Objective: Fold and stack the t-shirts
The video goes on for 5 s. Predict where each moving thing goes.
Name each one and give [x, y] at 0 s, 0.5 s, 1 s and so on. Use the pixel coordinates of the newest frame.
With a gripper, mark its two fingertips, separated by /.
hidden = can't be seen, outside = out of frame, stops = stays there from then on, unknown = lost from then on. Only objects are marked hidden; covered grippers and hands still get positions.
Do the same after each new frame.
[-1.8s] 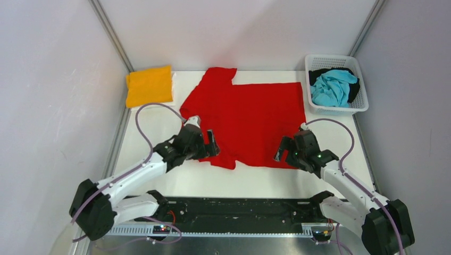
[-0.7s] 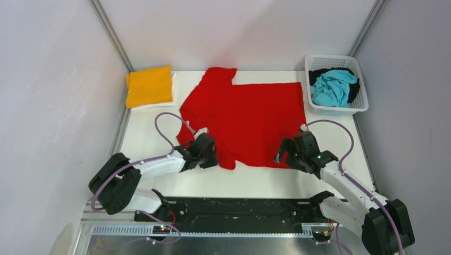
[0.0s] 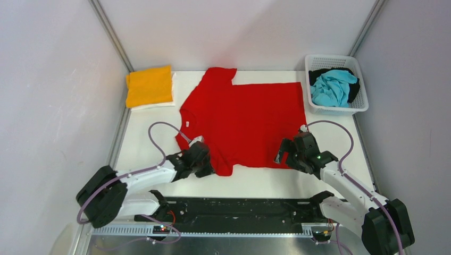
red t-shirt: [242, 123] [241, 126] [240, 127] [240, 127] [240, 130] [241, 138] [241, 142] [241, 142] [241, 133] [240, 125] [240, 125]
robot's left gripper: [214, 171]/[214, 171] [219, 192]/[219, 192] [221, 197]/[239, 197] [207, 168]/[227, 166] [216, 177]/[235, 178] [212, 202]/[231, 202] [207, 184]/[227, 184] [189, 155]/[208, 149] [192, 131]/[209, 125] [195, 123]/[211, 117] [197, 122]/[213, 117]
robot's right gripper: [275, 160]/[293, 166] [271, 160]/[289, 166] [270, 161]/[288, 166] [270, 158]/[288, 164] [271, 160]/[288, 165] [271, 161]/[289, 167] [260, 154]/[277, 157] [244, 139]/[260, 142] [250, 119]/[264, 125] [220, 136]/[234, 129] [202, 183]/[210, 169]

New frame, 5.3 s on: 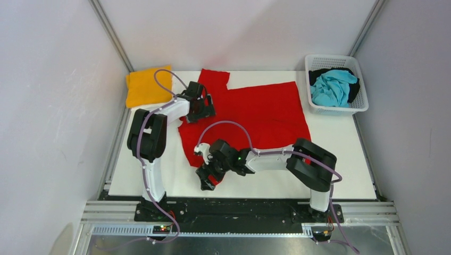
red t-shirt: [240, 125] [239, 128] [238, 130] [238, 130] [238, 130] [238, 130] [238, 130] [239, 130] [239, 130] [238, 132] [237, 134]
robot's left gripper: [198, 122]/[214, 117] [198, 121]/[214, 116] [198, 121]/[214, 116] [191, 118]/[210, 113] [186, 180]/[206, 180] [187, 194]/[196, 193] [194, 193]/[194, 193] [194, 184]/[194, 184] [196, 185]/[196, 185] [198, 191]/[198, 191] [201, 201]/[201, 201]
robot's right gripper: [202, 189]/[210, 175] [203, 213]/[207, 196] [217, 203]/[223, 185] [276, 139]/[294, 145] [296, 150]/[313, 161] [298, 150]/[316, 162] [303, 153]/[319, 166] [306, 165]/[315, 174] [306, 164]/[309, 167] [307, 167]/[307, 167] [303, 173]/[303, 173]

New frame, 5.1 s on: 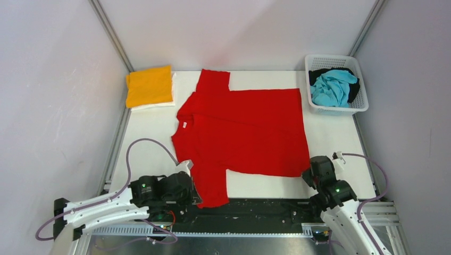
red t-shirt: [237, 135] [238, 129] [239, 122] [240, 118] [240, 116] [240, 116] [240, 116] [240, 122] [240, 140] [236, 155] [235, 157]
robot's left gripper: [201, 200]/[201, 200] [209, 170]/[209, 170] [202, 134]/[202, 134] [198, 115]/[198, 115] [199, 104]/[199, 104] [184, 91]/[202, 87] [198, 120]/[216, 117] [187, 147]/[205, 142] [183, 165]/[200, 157] [179, 183]/[196, 172] [175, 176]/[194, 166]
robot's right gripper: [303, 173]/[303, 173] [302, 163]/[302, 163] [305, 140]/[305, 140] [304, 130]/[304, 130] [302, 123]/[302, 123] [296, 114]/[307, 124] [271, 120]/[288, 128] [265, 130]/[281, 137] [265, 155]/[282, 161] [264, 170]/[282, 176] [268, 169]/[287, 174]

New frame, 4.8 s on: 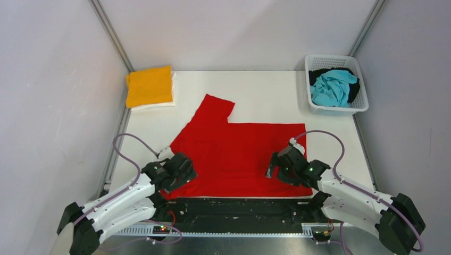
robot's left gripper: [175, 186]/[193, 175] [181, 124]/[202, 116] [198, 84]/[215, 80] [203, 96]/[218, 91] [210, 99]/[222, 93] [215, 103]/[220, 102] [217, 101]/[217, 101] [221, 101]/[221, 101] [220, 104]/[220, 104] [218, 104]/[218, 104] [221, 109]/[221, 109]
robot's right gripper: [266, 174]/[284, 180] [282, 142]/[299, 150] [287, 142]/[304, 152] [284, 141]/[300, 150] [284, 140]/[300, 150] [285, 140]/[301, 150] [290, 136]/[308, 145] [292, 120]/[307, 127] [294, 125]/[307, 131] [299, 128]/[300, 129] [296, 125]/[296, 125]

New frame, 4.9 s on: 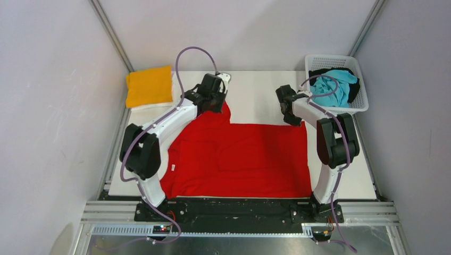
red t-shirt: [235, 158] [237, 163] [237, 168] stops
robot's left gripper: [220, 107]/[220, 107] [222, 129]/[222, 129] [212, 145]/[212, 145] [206, 156]/[206, 156] [203, 164]/[203, 164] [187, 195]/[206, 199] [187, 173]/[208, 171] [185, 180]/[197, 174] [193, 177]/[197, 175] [192, 178]/[192, 178] [183, 171]/[183, 171]
robot's right gripper: [297, 125]/[297, 125] [298, 131]/[298, 131] [299, 137]/[299, 137] [302, 145]/[302, 145] [301, 152]/[301, 152] [299, 159]/[319, 168] [275, 151]/[294, 157] [267, 154]/[285, 159] [269, 154]/[287, 159] stops

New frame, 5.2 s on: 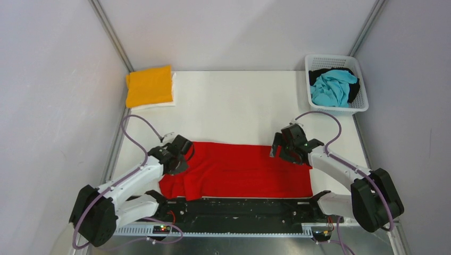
red t-shirt: [236, 170] [236, 169] [239, 158] [241, 135] [236, 139] [235, 139] [235, 139] [235, 139] [235, 139] [237, 125] [236, 119]
robot's left gripper: [180, 169]/[180, 169] [183, 161]/[201, 154] [198, 141]/[213, 132] [239, 87]/[249, 77] [242, 83]/[252, 73] [213, 105]/[230, 101] [199, 180]/[216, 179] [207, 187]/[207, 187] [208, 186]/[208, 186] [215, 152]/[215, 152] [216, 121]/[216, 121]
robot's right gripper: [272, 155]/[290, 160] [270, 153]/[288, 158] [264, 155]/[281, 159] [233, 171]/[247, 167] [234, 182]/[247, 174] [250, 198]/[263, 190] [249, 203]/[259, 197] [253, 196]/[253, 195] [255, 197]/[255, 197] [254, 161]/[254, 161] [256, 134]/[256, 134]

